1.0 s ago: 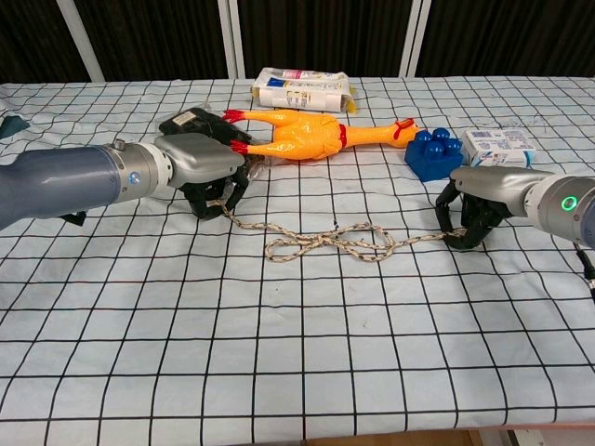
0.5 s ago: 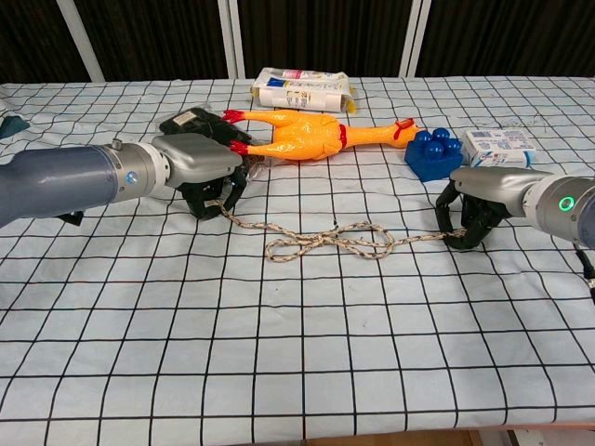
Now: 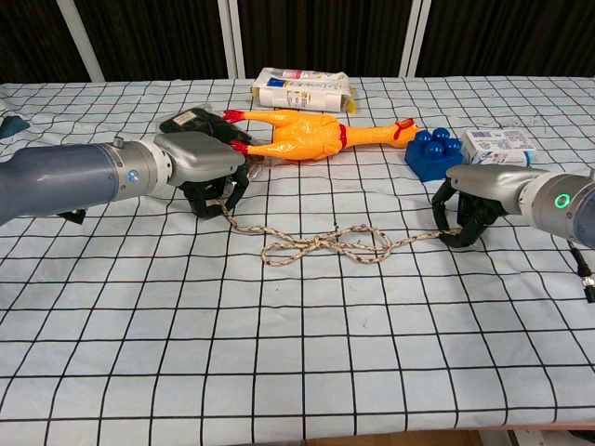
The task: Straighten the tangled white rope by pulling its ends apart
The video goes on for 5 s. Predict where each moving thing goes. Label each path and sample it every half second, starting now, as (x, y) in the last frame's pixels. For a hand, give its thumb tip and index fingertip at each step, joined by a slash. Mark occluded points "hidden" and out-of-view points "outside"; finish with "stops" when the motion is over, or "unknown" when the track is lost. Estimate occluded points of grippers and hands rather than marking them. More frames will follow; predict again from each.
white braided rope: (326, 241) (329, 238) (357, 193) (377, 137) (365, 161) (352, 202) (349, 200) (349, 205) stops
left robot hand: (227, 207)/(217, 211) (228, 209)/(218, 213) (224, 170)/(208, 176) (184, 122)/(165, 131) (129, 123)/(117, 126) (109, 142)/(96, 146) (98, 163)/(85, 168) (102, 182)/(89, 188) (131, 145)/(89, 194) (126, 69)/(80, 145) outside
right robot hand: (443, 230)/(446, 240) (447, 226)/(449, 234) (503, 173)/(506, 182) (562, 142)/(565, 151) outside outside outside outside outside outside outside

